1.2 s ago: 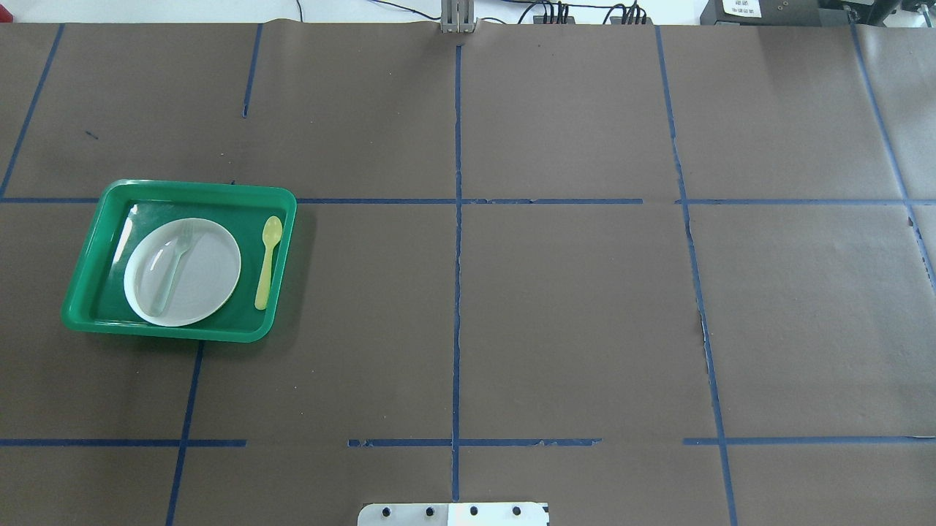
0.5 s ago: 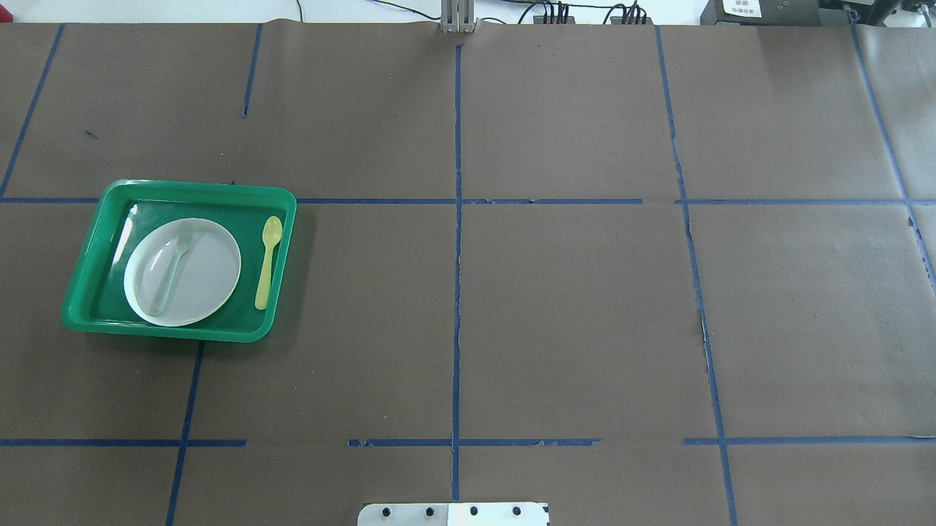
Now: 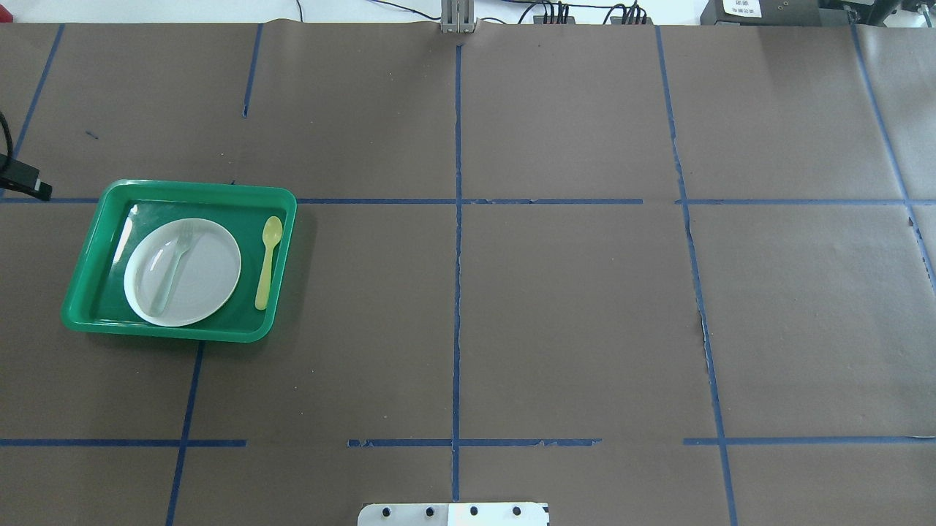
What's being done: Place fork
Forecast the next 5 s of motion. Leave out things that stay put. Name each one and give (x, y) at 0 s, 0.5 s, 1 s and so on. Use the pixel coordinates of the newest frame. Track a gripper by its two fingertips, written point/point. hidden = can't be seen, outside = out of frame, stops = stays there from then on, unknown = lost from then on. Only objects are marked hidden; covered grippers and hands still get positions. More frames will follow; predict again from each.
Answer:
pale translucent plastic fork: (173, 270) (173, 270) (173, 270) (173, 270) (173, 270) (173, 270) (173, 270) (165, 267) (145, 261) (118, 255) (113, 253)
robot's left gripper: outside/(43, 193) (73, 211)/(127, 218) (130, 237)/(180, 246) (147, 249)/(193, 257) (156, 255)/(194, 262) (159, 257)/(194, 263) (170, 261)/(186, 264) (175, 261)/(182, 262) (139, 246)/(146, 247) (109, 246)/(117, 246) (105, 246)/(120, 247)

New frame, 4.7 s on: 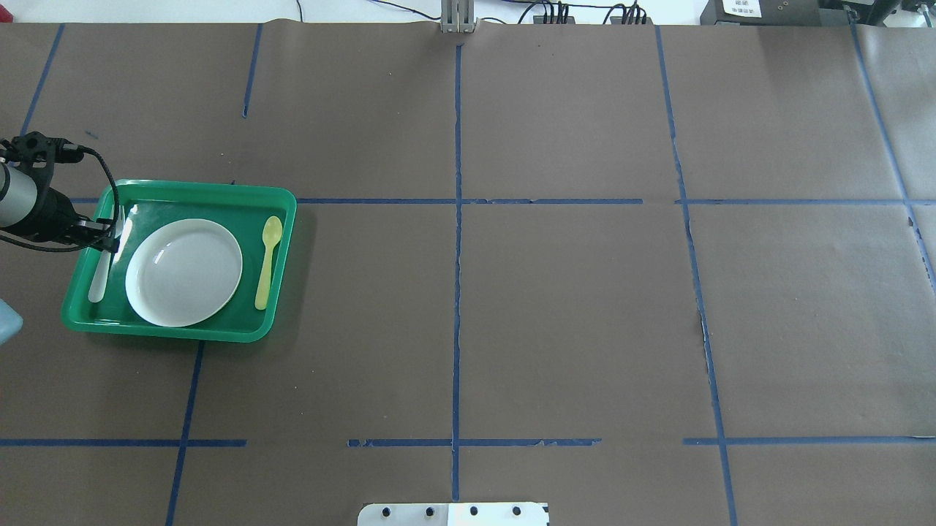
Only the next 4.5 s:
robot's left gripper: (109, 247)/(116, 247) (99, 244)/(123, 246) (48, 194)/(100, 200) outside outside outside outside outside stops

